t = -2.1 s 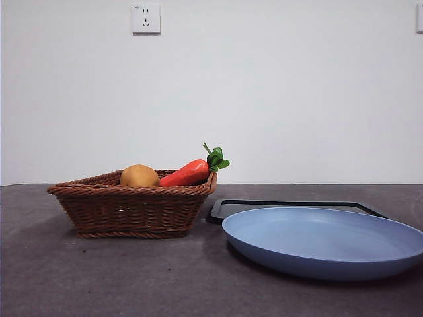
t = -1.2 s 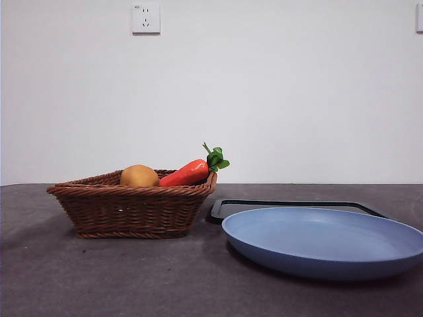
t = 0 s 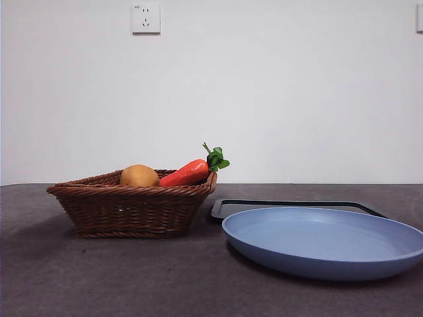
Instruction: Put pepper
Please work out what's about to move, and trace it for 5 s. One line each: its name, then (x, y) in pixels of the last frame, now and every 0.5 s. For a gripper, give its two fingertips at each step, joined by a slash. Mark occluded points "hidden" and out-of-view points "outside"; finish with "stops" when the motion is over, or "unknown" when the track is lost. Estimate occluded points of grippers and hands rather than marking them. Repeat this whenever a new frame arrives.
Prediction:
blue plate: (325, 243) (325, 243) (325, 243) (325, 243) (325, 239) (325, 233) (335, 118) (344, 76) (346, 73) stops
left gripper: outside outside outside outside outside (15, 45)/(44, 6) (96, 108)/(127, 93) (138, 171)/(168, 170) (141, 206)/(168, 207) (142, 215)/(163, 215) (145, 214)/(159, 212)
right gripper: outside outside (389, 157)/(420, 169) (376, 213)/(410, 222) (377, 222)/(401, 228) (386, 213)/(396, 217) (411, 106)/(417, 111) outside outside outside (421, 61)/(422, 67)

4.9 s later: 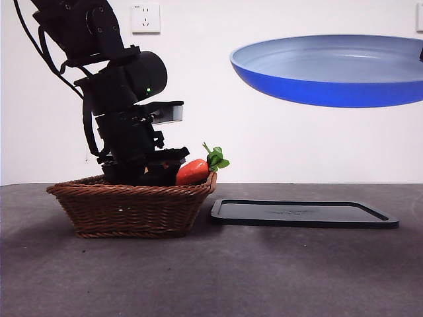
blue plate: (344, 71) (342, 74) (311, 149) (267, 161) (269, 166) (281, 167) (303, 150) (297, 188) (302, 203) stops
green pepper: hidden (149, 179) (177, 74) (246, 129) (256, 154) (274, 157) (302, 142) (297, 182) (301, 198) stops
left gripper: (145, 219)/(159, 217) (147, 192)/(161, 190) (189, 80)/(203, 75) (258, 138)/(272, 134) (267, 161)/(282, 161) (258, 118)/(282, 112) outside outside outside outside outside
right gripper: (421, 61)/(422, 66) (419, 65)/(422, 70) (380, 140)/(385, 143) (338, 161)/(344, 163) (340, 162)/(345, 165) (353, 162)/(358, 165) (367, 146)/(372, 149) (353, 185)/(358, 189) (356, 195)/(366, 200) (355, 177)/(377, 185) outside

